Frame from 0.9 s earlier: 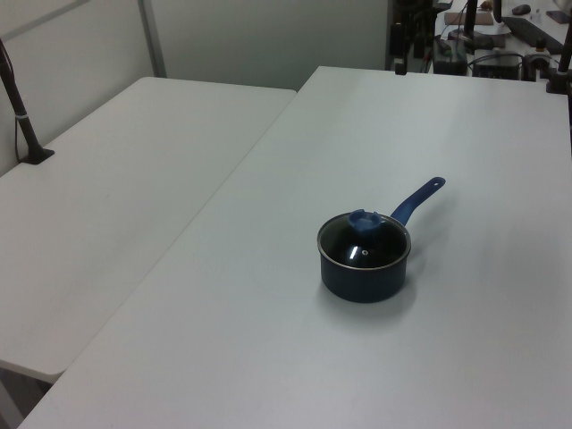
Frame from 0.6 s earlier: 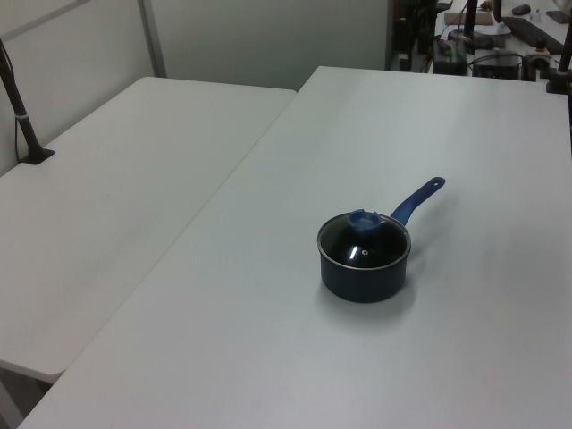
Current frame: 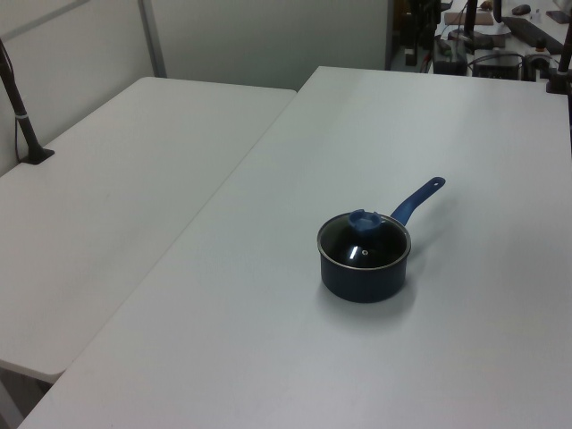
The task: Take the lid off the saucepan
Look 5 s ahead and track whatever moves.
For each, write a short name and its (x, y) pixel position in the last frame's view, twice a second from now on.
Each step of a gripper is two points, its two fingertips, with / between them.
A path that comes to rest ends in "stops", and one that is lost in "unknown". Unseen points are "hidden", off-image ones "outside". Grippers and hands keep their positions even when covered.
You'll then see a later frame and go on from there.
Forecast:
glass lid with blue knob: (364, 238) (364, 238) (364, 238) (364, 238) (364, 238) (364, 238) (364, 239) (365, 241) (370, 223) (370, 177) (384, 143)
gripper: (428, 51)/(412, 66) (427, 53)/(411, 68) (418, 61)/(406, 77) (403, 86)/(395, 104) (378, 149)/(370, 173) (364, 202)/(354, 230) (364, 213)/(355, 242) (365, 221)/(360, 240) (371, 200)/(365, 218) (372, 157)/(365, 172) (387, 125)/(380, 137)

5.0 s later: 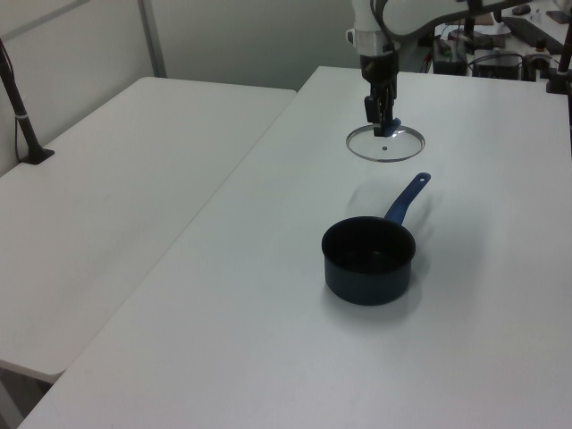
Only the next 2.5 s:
glass lid with blue knob: (385, 141) (383, 154) (384, 162) (383, 166) stops
gripper: (388, 125)/(380, 137) (385, 139)/(377, 152) (386, 147)/(378, 160) (387, 152)/(378, 166) (386, 141)/(373, 161) (400, 92)/(385, 109)

